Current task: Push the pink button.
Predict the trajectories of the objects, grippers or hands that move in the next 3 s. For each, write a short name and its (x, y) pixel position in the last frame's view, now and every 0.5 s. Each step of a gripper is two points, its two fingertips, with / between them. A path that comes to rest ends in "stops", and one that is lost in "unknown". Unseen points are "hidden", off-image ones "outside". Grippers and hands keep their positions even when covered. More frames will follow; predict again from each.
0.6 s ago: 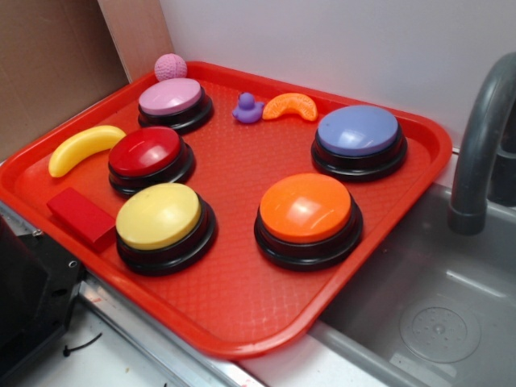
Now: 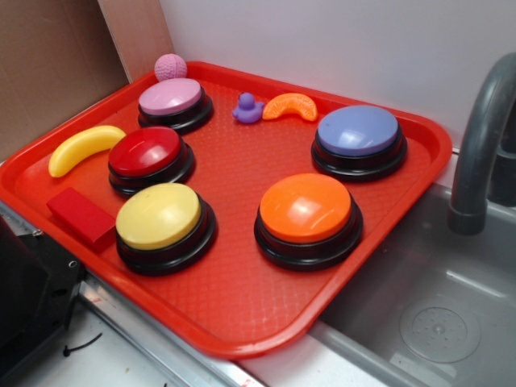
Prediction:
robot's right gripper: outside (128, 24)/(176, 32) (147, 80)/(192, 87) (160, 84)/(203, 93) (152, 87)/(196, 96) (130, 64)/(176, 71) (119, 62)/(166, 68)

